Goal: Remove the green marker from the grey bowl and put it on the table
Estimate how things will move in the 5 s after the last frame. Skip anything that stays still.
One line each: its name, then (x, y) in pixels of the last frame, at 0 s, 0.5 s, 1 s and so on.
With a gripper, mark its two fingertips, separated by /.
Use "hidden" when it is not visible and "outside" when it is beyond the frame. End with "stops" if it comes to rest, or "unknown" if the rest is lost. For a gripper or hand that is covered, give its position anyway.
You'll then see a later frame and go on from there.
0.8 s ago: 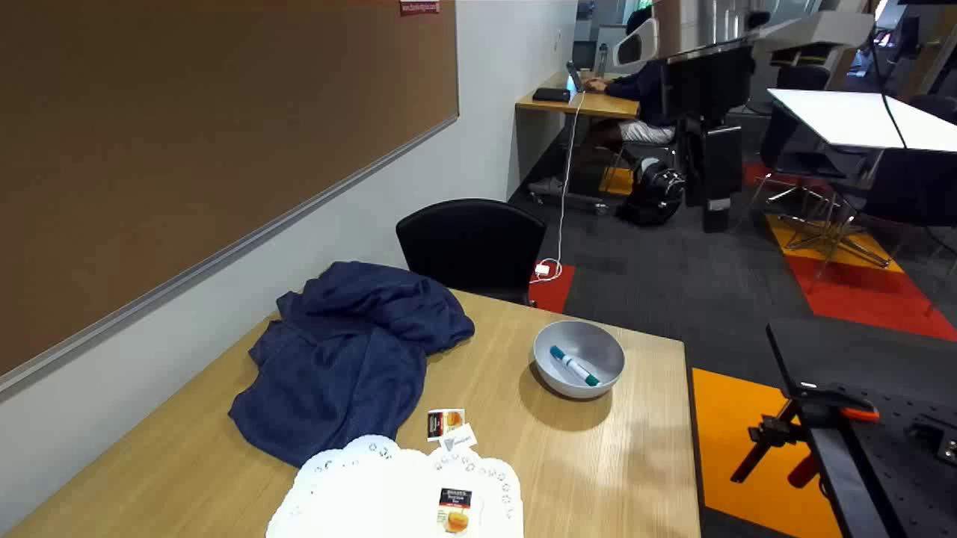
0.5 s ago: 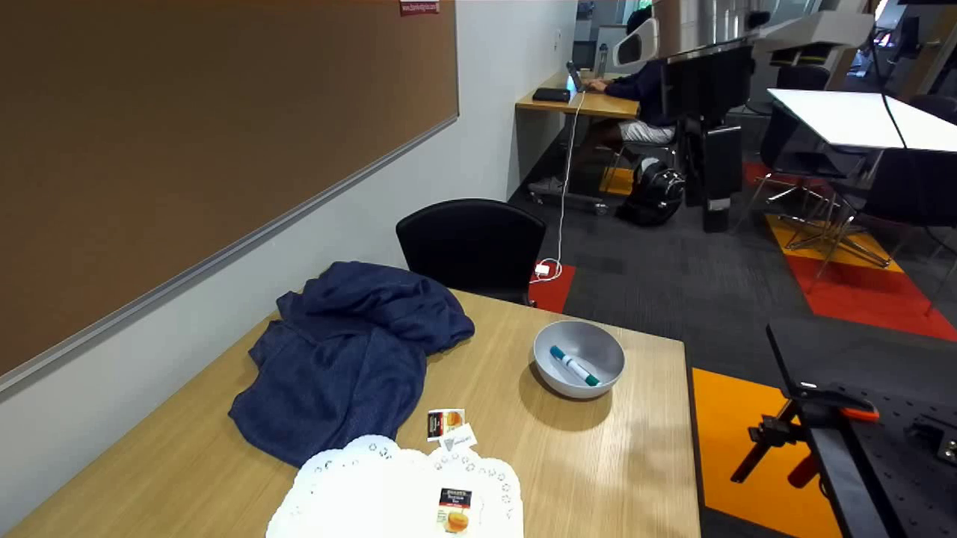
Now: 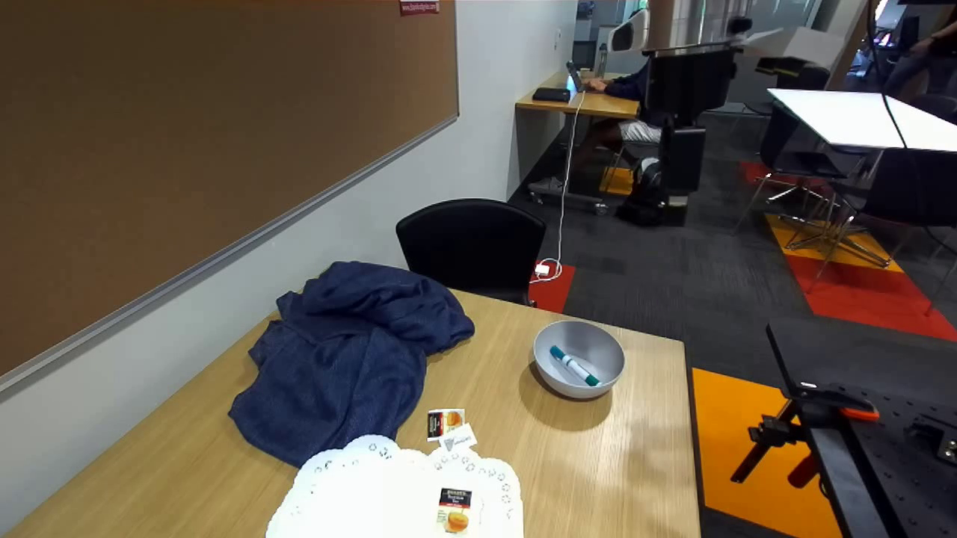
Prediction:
gripper: (664, 199)/(671, 224) (627, 208)/(605, 230) (611, 242)/(574, 257) (619, 284)/(578, 296) (618, 295)/(576, 306) (616, 306)/(575, 318) (606, 332)/(565, 344) (605, 344)/(567, 355) (597, 355)/(564, 366) (579, 365)/(566, 369) (569, 352)/(561, 356)

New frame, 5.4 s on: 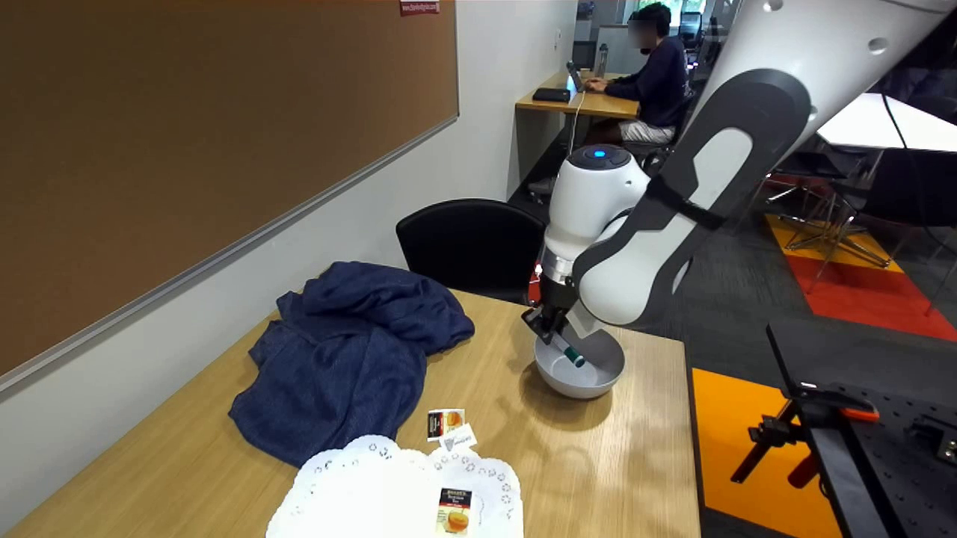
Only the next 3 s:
green and white marker: (559, 342) (537, 366) (532, 408) (532, 454) (532, 465) stops
gripper: (554, 334)/(546, 339) (528, 354)/(522, 361) (521, 405)/(519, 416) (523, 440)/(525, 454) (509, 428)/(516, 475) (504, 405)/(503, 463) (528, 384)/(522, 448)

